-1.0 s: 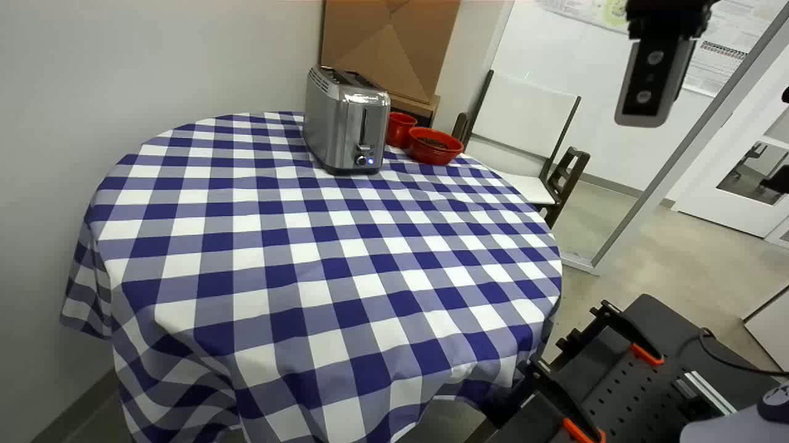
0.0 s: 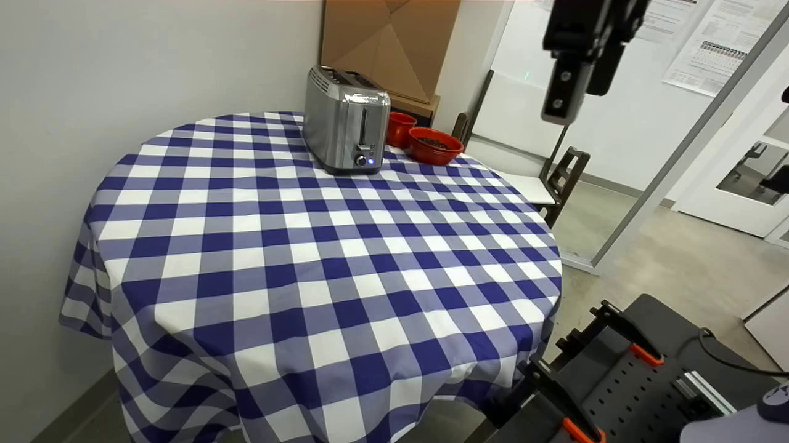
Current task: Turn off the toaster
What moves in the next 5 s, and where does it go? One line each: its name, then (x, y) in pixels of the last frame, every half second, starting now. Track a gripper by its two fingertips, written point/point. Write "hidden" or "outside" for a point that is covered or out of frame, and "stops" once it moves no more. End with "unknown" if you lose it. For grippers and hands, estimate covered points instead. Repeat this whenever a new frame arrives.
gripper: (590, 89)/(556, 116) (523, 104)/(482, 119) (483, 122)/(443, 128) (443, 136)/(408, 144) (408, 140)/(376, 149) (411, 132)/(379, 141) (416, 151)/(385, 159) (416, 158)/(386, 166) (410, 159)/(379, 166) stops

